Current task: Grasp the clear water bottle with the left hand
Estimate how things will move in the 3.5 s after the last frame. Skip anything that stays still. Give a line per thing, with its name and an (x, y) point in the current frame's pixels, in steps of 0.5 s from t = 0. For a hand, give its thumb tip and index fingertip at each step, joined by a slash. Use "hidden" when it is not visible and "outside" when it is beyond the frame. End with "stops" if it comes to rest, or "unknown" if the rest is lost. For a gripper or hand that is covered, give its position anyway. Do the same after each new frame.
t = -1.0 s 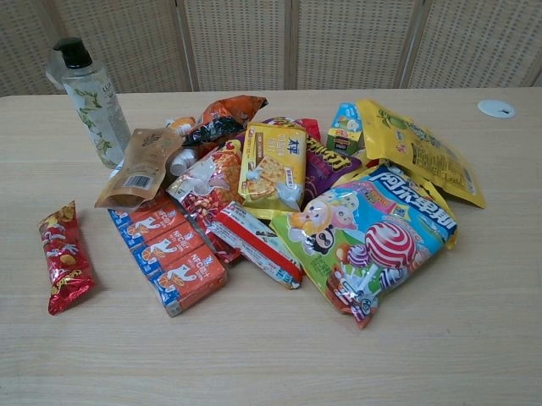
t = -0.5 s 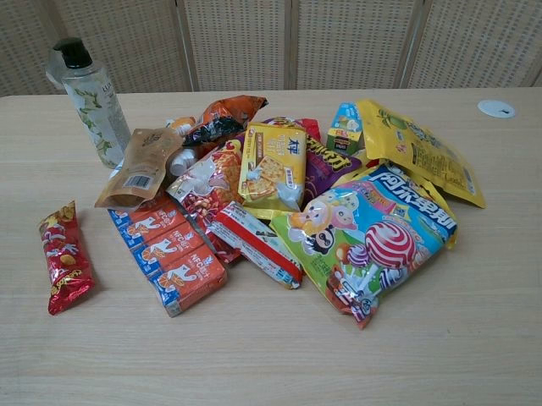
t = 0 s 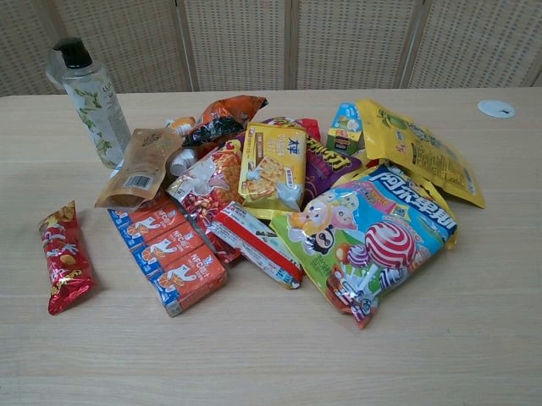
clear bottle with black cap: (96, 104) (96, 104) (96, 104) (96, 104) (102, 102) (100, 103) (93, 72) (80, 31)
left robot hand: outside outside (59, 131)/(35, 70) (94, 128)/(71, 69) (123, 131)/(99, 79) (115, 124)/(103, 84) (108, 93)/(93, 52) (95, 52)/(78, 10)

